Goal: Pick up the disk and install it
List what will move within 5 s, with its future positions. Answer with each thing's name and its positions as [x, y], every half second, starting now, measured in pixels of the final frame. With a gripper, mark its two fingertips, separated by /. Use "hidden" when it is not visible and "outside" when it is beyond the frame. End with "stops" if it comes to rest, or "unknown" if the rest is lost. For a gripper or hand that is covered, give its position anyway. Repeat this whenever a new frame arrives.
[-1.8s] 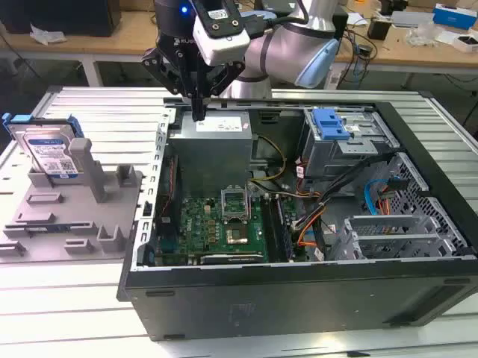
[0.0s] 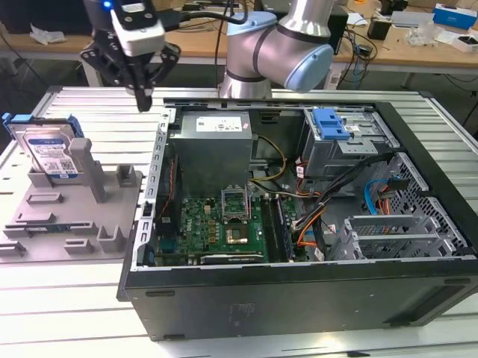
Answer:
gripper: [144, 107]/[144, 107] [128, 105]/[127, 104] [109, 102]/[108, 102] [92, 102]/[92, 102] [77, 102]/[77, 102] [60, 102]/[60, 102] [56, 102]/[56, 102] stops

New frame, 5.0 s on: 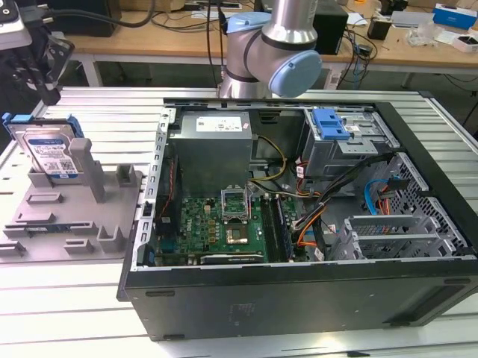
gripper: [53, 101]/[52, 101] [52, 101]/[51, 101] [50, 101]/[50, 101] [50, 101]/[50, 101] [49, 101]/[49, 101] [49, 101]/[48, 101] [48, 101]/[47, 101] [56, 99]/[38, 104] [58, 96]/[34, 105] stops

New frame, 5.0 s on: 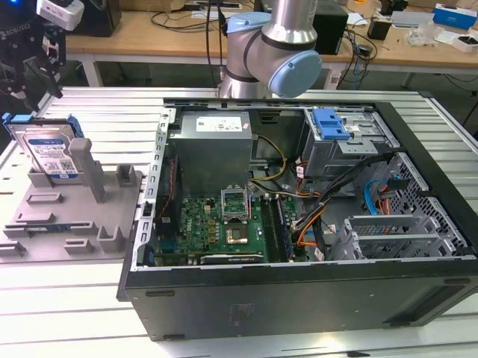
gripper: [55, 96]/[34, 107] [54, 96]/[35, 109] [53, 97]/[36, 110] [51, 97]/[37, 111] [51, 97]/[37, 111] [51, 97]/[37, 111] [52, 97]/[39, 111] [52, 95]/[40, 108] [51, 94]/[40, 107] [44, 94]/[33, 108] [35, 95]/[24, 109]

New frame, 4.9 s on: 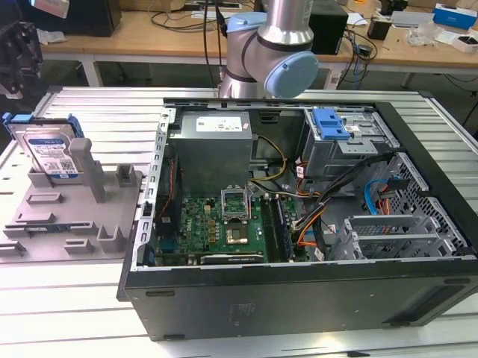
gripper: [36, 95]/[25, 109] [31, 97]/[20, 111] [29, 102]/[19, 116] [29, 106]/[19, 119] [29, 108]/[20, 121] [30, 109]/[21, 123] [30, 112]/[21, 126] [30, 114]/[22, 128] [31, 117]/[23, 131] stops

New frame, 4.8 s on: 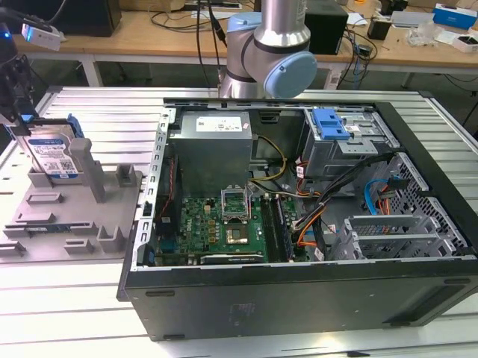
gripper: [32, 120]/[24, 134] [33, 120]/[24, 134] [33, 121]/[25, 135] [33, 122]/[25, 136] [34, 123]/[26, 137] [34, 124]/[26, 138] [35, 125]/[27, 139] stops

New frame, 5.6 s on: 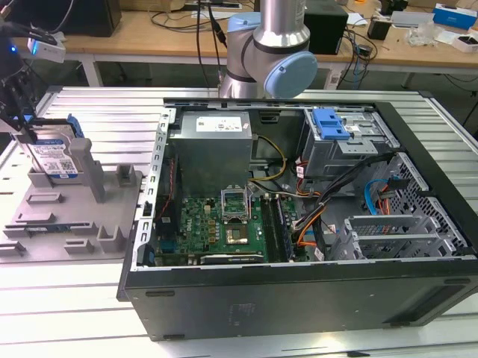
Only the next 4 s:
hard disk in blue caddy: [50, 150] [50, 150] [50, 150] [51, 150] [50, 149] [49, 147] [46, 139] [41, 130] [36, 120]
gripper: [36, 130]/[30, 141] [36, 130]/[30, 141] [36, 131]/[30, 141] [36, 131]/[30, 141] [36, 132]/[30, 141] [34, 129]/[28, 139] [29, 121]/[23, 131] [24, 111]/[17, 121] [18, 100]/[11, 110]

